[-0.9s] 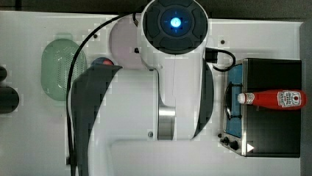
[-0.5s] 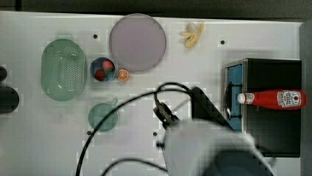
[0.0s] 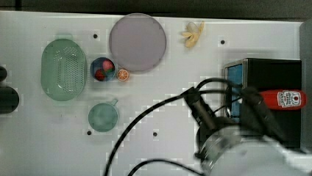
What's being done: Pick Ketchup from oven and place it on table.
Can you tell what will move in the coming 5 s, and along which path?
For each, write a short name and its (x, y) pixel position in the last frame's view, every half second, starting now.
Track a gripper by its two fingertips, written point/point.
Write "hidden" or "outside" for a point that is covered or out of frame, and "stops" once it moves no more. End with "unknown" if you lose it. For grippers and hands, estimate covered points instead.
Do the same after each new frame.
red ketchup bottle: (274, 99) (274, 99) (274, 99) (274, 99) (274, 100) (275, 99) (256, 95) (233, 92) (210, 88) (166, 94) (156, 101)
gripper: (215, 132)/(193, 98) (247, 129)/(238, 98) (277, 122)/(273, 93) (294, 119)/(292, 92) (286, 115)/(286, 90) (289, 110)/(290, 86) (292, 108)/(293, 89) (290, 102)/(288, 83) (237, 81)/(227, 60) (173, 80)/(160, 65) (151, 92)/(141, 78)

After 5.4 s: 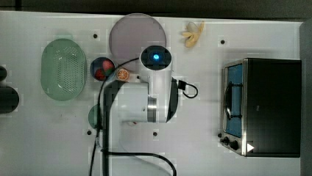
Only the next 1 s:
gripper: (161, 105)/(152, 91) (170, 109)/(162, 94) (166, 105)/(156, 87)

